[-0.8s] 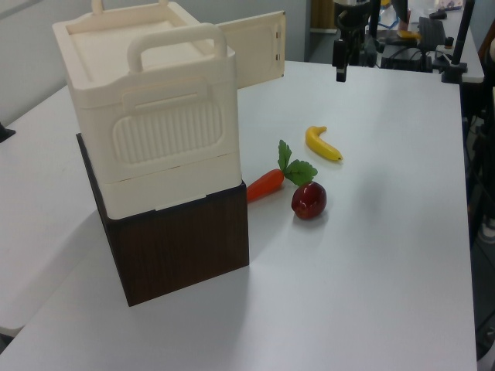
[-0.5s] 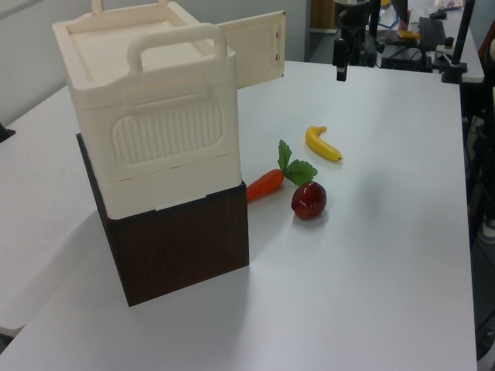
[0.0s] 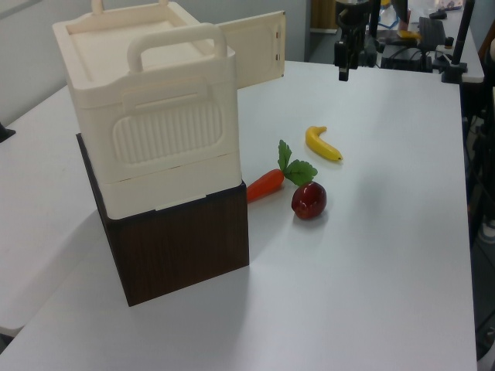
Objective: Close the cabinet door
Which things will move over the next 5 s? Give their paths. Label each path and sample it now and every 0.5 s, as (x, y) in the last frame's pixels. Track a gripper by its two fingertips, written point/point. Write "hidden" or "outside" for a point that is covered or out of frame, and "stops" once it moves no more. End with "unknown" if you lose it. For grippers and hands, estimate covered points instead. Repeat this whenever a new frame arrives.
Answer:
cream plastic cabinet door: (240, 55) (240, 55) (240, 55) (240, 55) (240, 55) (242, 57) (250, 66) hidden hidden hidden hidden
gripper: (353, 70)/(344, 81) (348, 75)/(348, 76) (329, 29)/(329, 29) outside (245, 11)/(244, 11) (233, 27)/(233, 27) (226, 43)/(226, 43) (220, 58)/(220, 58) (221, 62)/(220, 62) (281, 67)/(281, 68) (338, 67)/(338, 67)

